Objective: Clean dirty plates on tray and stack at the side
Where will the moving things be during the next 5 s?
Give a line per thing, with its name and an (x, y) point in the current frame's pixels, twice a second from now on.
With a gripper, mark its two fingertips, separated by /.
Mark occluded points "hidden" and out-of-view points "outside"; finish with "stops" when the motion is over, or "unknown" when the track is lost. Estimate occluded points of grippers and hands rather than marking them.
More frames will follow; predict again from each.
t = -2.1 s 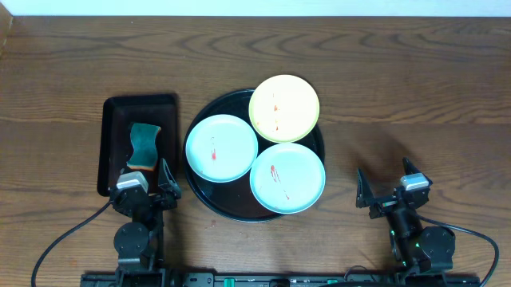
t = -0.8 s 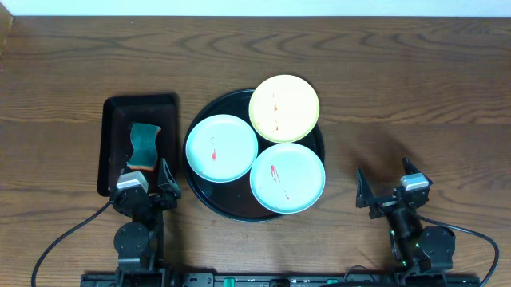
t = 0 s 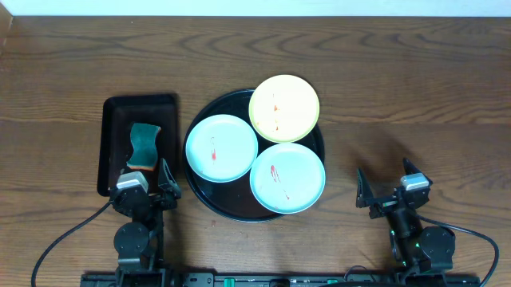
robot's left gripper: (129, 168)/(161, 161) (131, 167)/(163, 161) (135, 145)/(170, 141) (132, 130)/(168, 124) (138, 118)/(174, 113) (116, 126)/(152, 118) (107, 127)/(143, 117) (113, 129)/(147, 119) (116, 130)/(150, 122) (129, 140)/(159, 136) (132, 149)/(157, 145)
robot's right gripper: (359, 169)/(402, 160) (363, 165)/(407, 157) (377, 158)/(424, 150) (367, 125)/(412, 116) (340, 96)/(376, 92) (277, 112)/(301, 112) (249, 139)/(262, 137) (250, 144)/(259, 142) (254, 140)/(254, 140) stops

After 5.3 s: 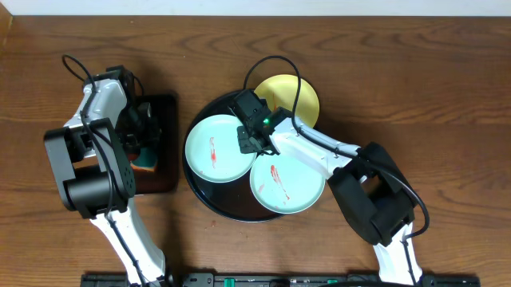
green and orange sponge: (145, 147) (146, 148) (169, 132) (199, 143) (211, 134) (212, 138) (218, 156) (217, 143) (216, 157) (221, 140) (220, 144)
robot's left gripper: (143, 153)/(155, 151) (148, 151)/(150, 151) (164, 129)/(167, 128) (200, 147)/(203, 146) (211, 133)/(213, 133) (205, 139)/(208, 139) (225, 156)/(227, 156) (205, 139)/(208, 139) (226, 163)/(228, 163) (209, 134)/(211, 134) (213, 162)/(215, 162)

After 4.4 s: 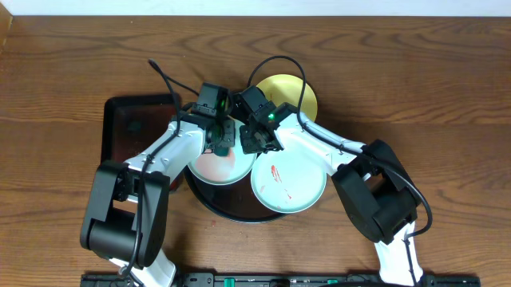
green and orange sponge: (221, 139) (220, 143) (220, 148) (162, 120) (145, 124) stops
light blue plate: (221, 151) (221, 151) (221, 151) (220, 151) (231, 137) (235, 131) (237, 122) (247, 124) (271, 129) (315, 138) (359, 148)
robot's left gripper: (218, 134)/(220, 134) (207, 160)/(209, 159) (219, 146)/(221, 146) (158, 117)/(160, 117) (139, 121)/(142, 120) (138, 122)/(141, 120) (138, 122)/(141, 120) (139, 122)/(141, 121) (140, 126)/(143, 125) stops
robot's right gripper: (255, 143)/(255, 143) (255, 143)/(255, 143) (256, 144)/(256, 144) (255, 145)/(255, 145) (268, 124)/(268, 124) (260, 126)/(260, 126) (260, 121)/(260, 121) (257, 134)/(257, 134) (363, 107)/(363, 107) (411, 143)/(411, 143) (400, 160)/(410, 165)

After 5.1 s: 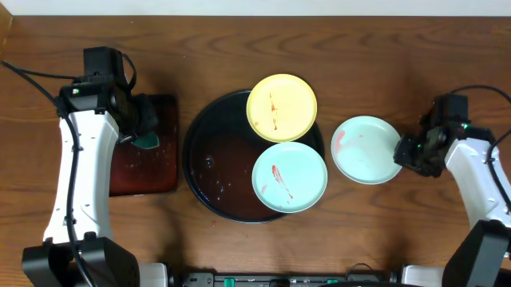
green and orange sponge: (145, 128) (145, 128) (145, 128) (145, 128) (145, 128) (147, 129) (168, 139) (201, 157) (229, 174) (242, 156) (235, 154)
light blue plate: (289, 177) (289, 177) (289, 177) (291, 177) (262, 174) (244, 174) stops
robot's left gripper: (140, 126)/(143, 125) (140, 126)/(143, 124) (140, 125)/(143, 124) (140, 125)/(143, 124) (140, 125)/(143, 124) (140, 126)/(143, 124) (168, 136)/(171, 135) (205, 155)/(208, 155) (229, 174)/(232, 173) (240, 157)/(242, 157) (222, 140)/(224, 139)
robot's right gripper: (394, 155)/(406, 161) (332, 153)/(349, 153) (318, 168)/(334, 166) (324, 170)/(324, 170) (295, 167)/(295, 167) (272, 170)/(285, 172) (274, 164)/(283, 164) (277, 164)/(277, 164) stops

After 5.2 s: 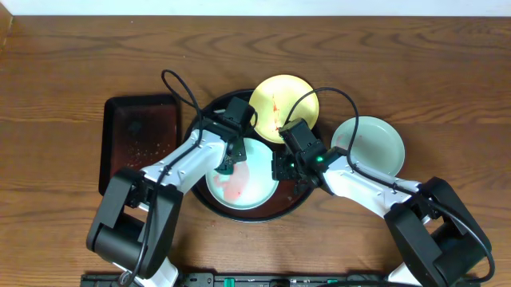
green and orange sponge: (231, 156) (248, 171) (233, 168) (244, 171) (244, 145) (240, 139) (246, 137) (241, 143) (235, 148) (221, 144) (202, 132)
robot's left gripper: (223, 155)/(225, 155) (250, 168)/(252, 168) (219, 166)/(221, 165) (251, 176)/(253, 175) (233, 135)/(235, 135) (226, 134)/(228, 134) (245, 130)/(248, 130) (256, 134)/(258, 134) (221, 146)/(223, 145) (240, 162)/(242, 162) (207, 131)/(210, 130)

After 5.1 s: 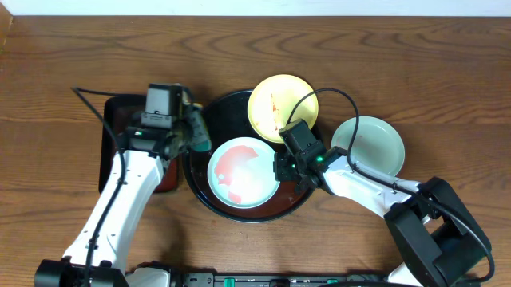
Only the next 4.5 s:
green and orange sponge: (198, 130) (192, 143) stops
light blue plate: (244, 172) (243, 179) (254, 178) (268, 163) (279, 147) (286, 138) (293, 130) (284, 140) (310, 142) (358, 144)
robot's left gripper: (195, 128)/(198, 127) (188, 142)/(190, 141) stops
robot's right gripper: (279, 166)/(281, 166) (277, 173)/(277, 173) (288, 166)/(288, 166) (298, 153)/(298, 153) (308, 136)/(308, 136) (312, 132)/(312, 132) (316, 128)/(316, 128) (303, 136)/(303, 136) (343, 135)/(343, 135) (405, 144)/(405, 144)

